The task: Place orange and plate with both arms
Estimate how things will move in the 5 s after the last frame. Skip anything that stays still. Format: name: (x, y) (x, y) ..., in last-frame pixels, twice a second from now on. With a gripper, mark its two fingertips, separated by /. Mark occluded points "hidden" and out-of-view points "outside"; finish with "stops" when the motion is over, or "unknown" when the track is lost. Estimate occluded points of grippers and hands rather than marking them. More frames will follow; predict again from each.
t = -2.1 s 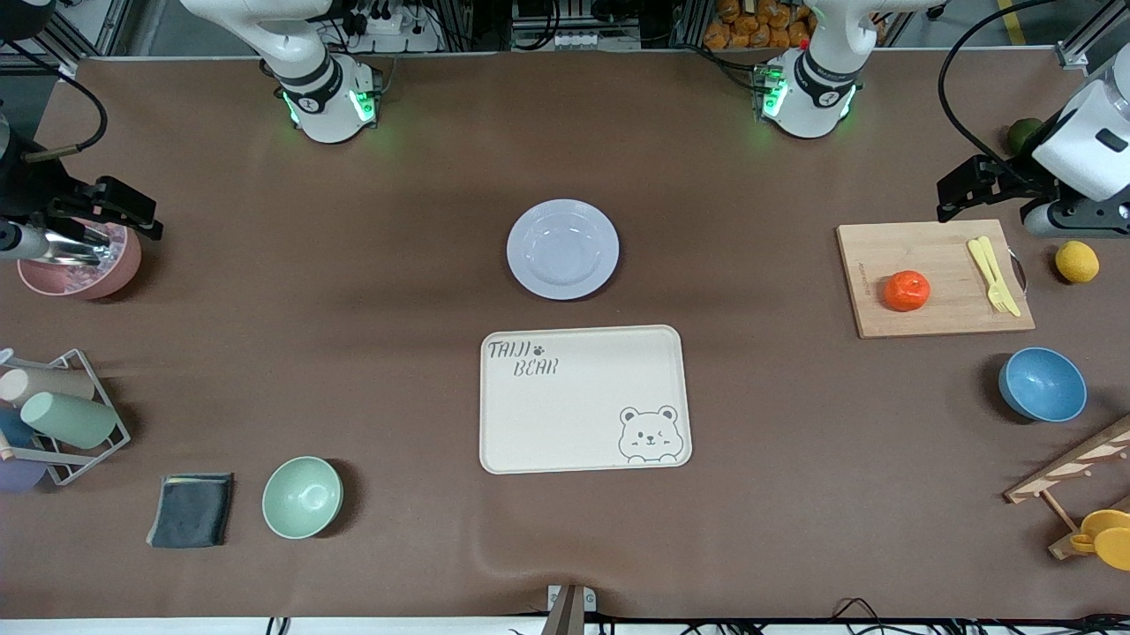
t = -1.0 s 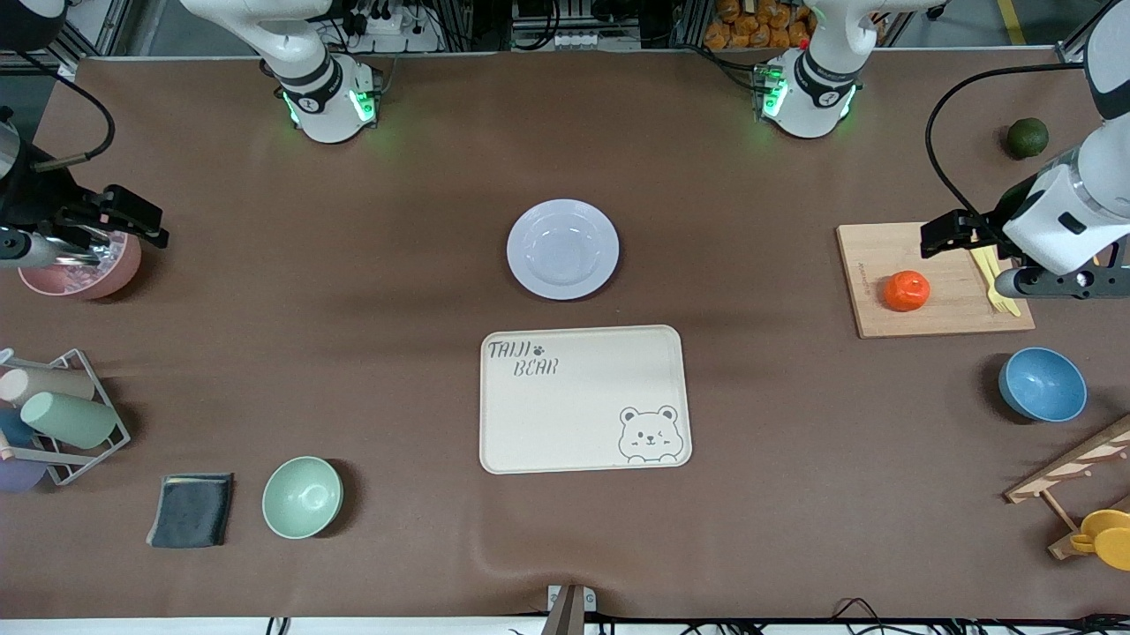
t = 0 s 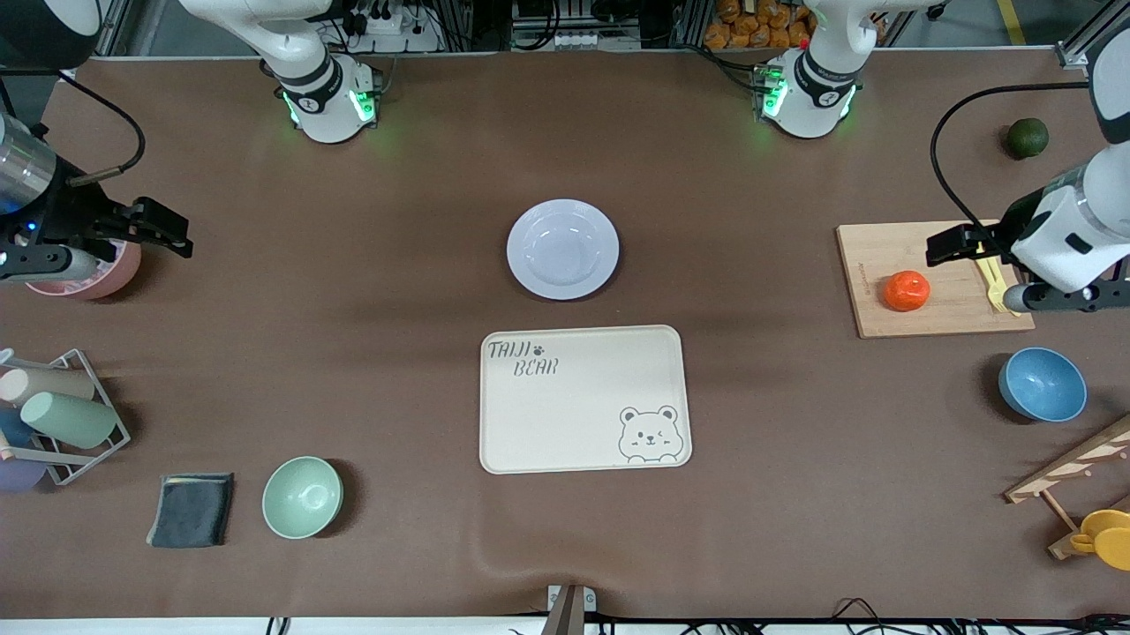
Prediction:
robot's left gripper: (931, 260)/(998, 257) (915, 294)/(979, 291) (910, 307)/(972, 303) (919, 307)/(980, 303) (944, 310)/(1000, 301) (933, 304)/(982, 291) (906, 291)/(954, 282) (893, 293)/(939, 283) (887, 297)/(932, 288) (889, 296)/(935, 288) (886, 294)/(922, 288)
robot's right gripper: (117, 255)/(187, 251) (118, 258)/(188, 254) (126, 262)/(195, 257) (176, 288)/(242, 281) (192, 296)/(255, 288) (198, 301)/(260, 293) (184, 318)/(245, 313) (185, 334)/(245, 329) (230, 341)/(280, 337) (266, 334)/(312, 331) (292, 320)/(339, 312)

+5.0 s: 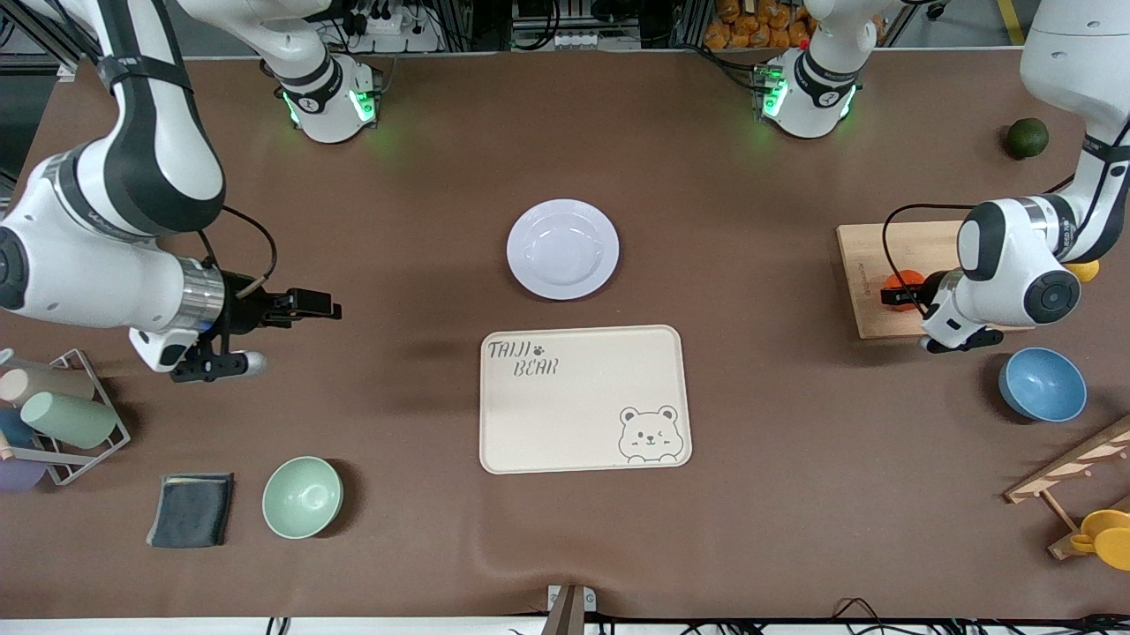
orange: (904, 291) (880, 295) hidden hidden hidden hidden hidden (565, 256) stops
robot's left gripper: (886, 294)/(924, 288) (865, 301)/(899, 293) (751, 315)/(785, 300) (648, 289)/(678, 268) (563, 262)/(588, 241) (549, 260)/(574, 239) (547, 290)/(581, 260) (628, 345)/(667, 312) (747, 340)/(797, 312) (866, 284)/(930, 270) (941, 223)/(1008, 216)
robot's right gripper: (290, 321)/(337, 313) (331, 305)/(375, 290) (340, 295)/(384, 278) (335, 304)/(380, 288) (348, 310)/(390, 297) (379, 305)/(414, 298) (396, 275)/(429, 266) (448, 263)/(480, 256) (477, 264)/(507, 259) (491, 263)/(519, 257) (504, 252)/(533, 246)

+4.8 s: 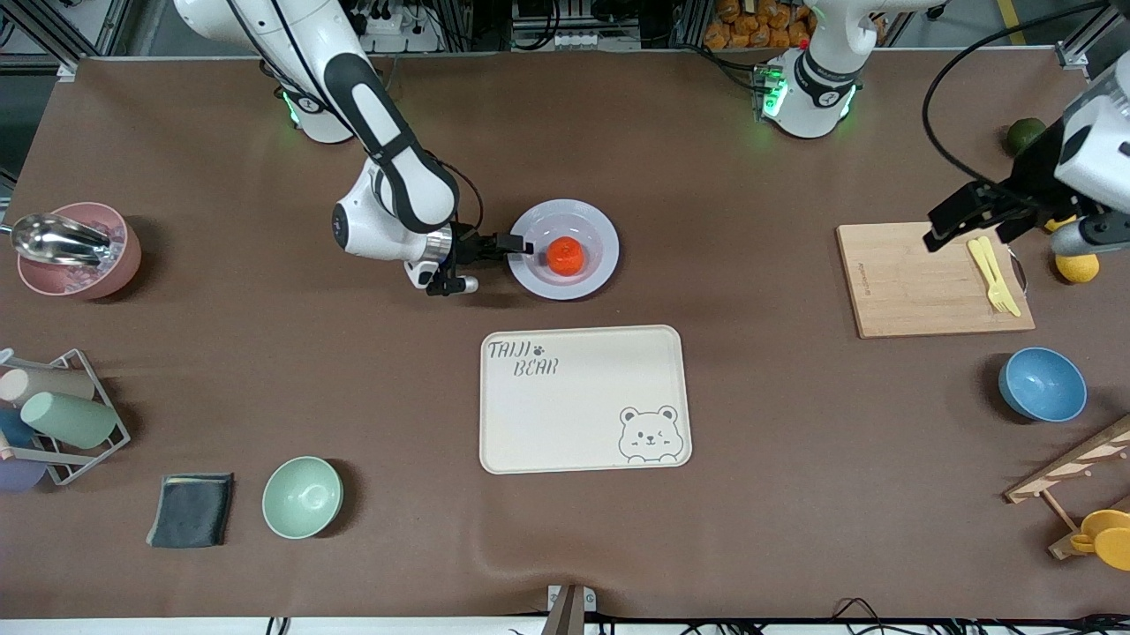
orange: (565, 256) (567, 256) (569, 257) (570, 260) (571, 265) (576, 272) (581, 282) (586, 299) (592, 316) (595, 361) (608, 389)
white round plate: (563, 249) (564, 249) (565, 249) (566, 250) (567, 255) (565, 265) (564, 276) (568, 291) (573, 306) (576, 349) (592, 378)
robot's left gripper: (931, 243)/(998, 235) (948, 208)/(1018, 205) (947, 198)/(1021, 195) (941, 196)/(1016, 194) (942, 196)/(1017, 194) (941, 195)/(1016, 192) (945, 188)/(1022, 184) stops
robot's right gripper: (503, 254)/(531, 248) (506, 251)/(534, 245) (523, 249)/(530, 248) (528, 250)/(530, 249) (529, 254)/(531, 253) (528, 260)/(530, 259) (530, 263)/(532, 263) (534, 266)/(536, 265) (541, 278)/(543, 278) (542, 332)/(543, 332) (556, 363)/(557, 363)

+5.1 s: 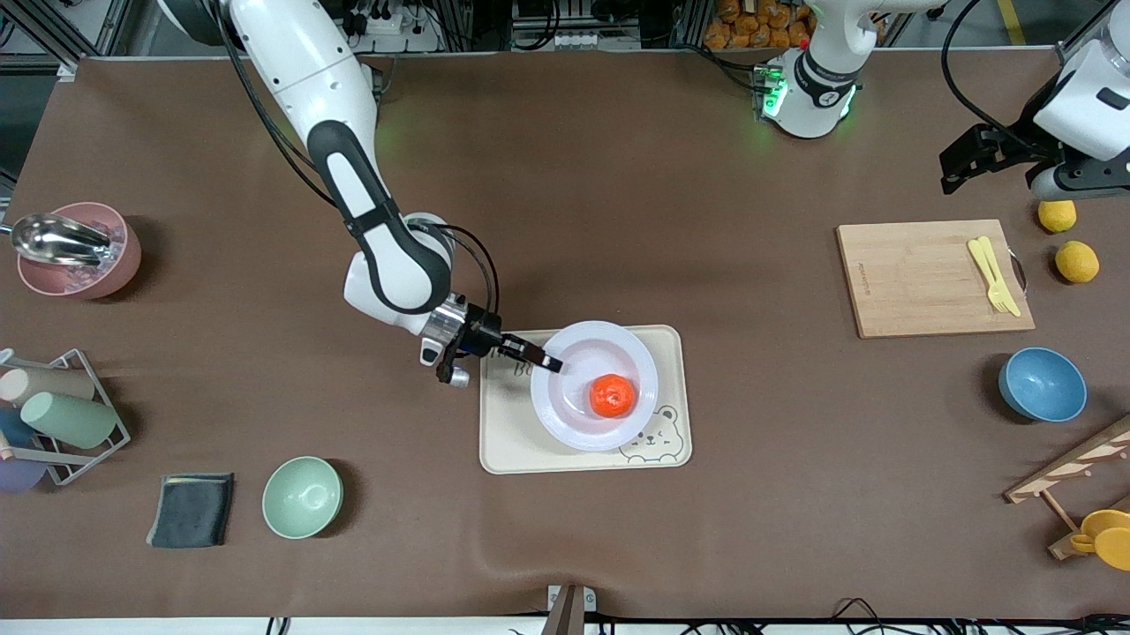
orange: (611, 395) (621, 406) (631, 408) stops
white round plate: (595, 385) (605, 397) (613, 402) stops
robot's right gripper: (560, 366)/(561, 366) (571, 377)/(573, 377) (571, 379)/(578, 381) (560, 377)/(579, 381) (548, 391)/(569, 391) (526, 404)/(553, 397) (509, 412)/(540, 399) (475, 412)/(508, 390) (399, 385)/(433, 356) (283, 321)/(317, 293) (179, 277)/(215, 252)

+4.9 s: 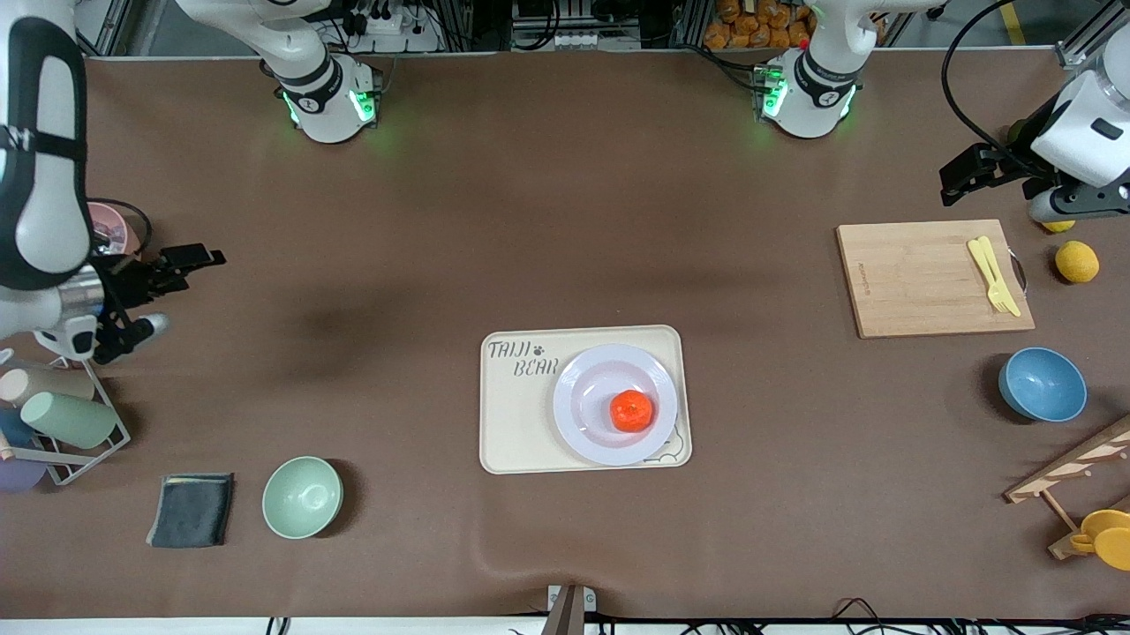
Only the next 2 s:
robot's right gripper: (189, 281)/(223, 257) (155, 269)/(206, 250) (105, 245)/(167, 234) (102, 235)/(166, 232) (94, 239)/(163, 236)

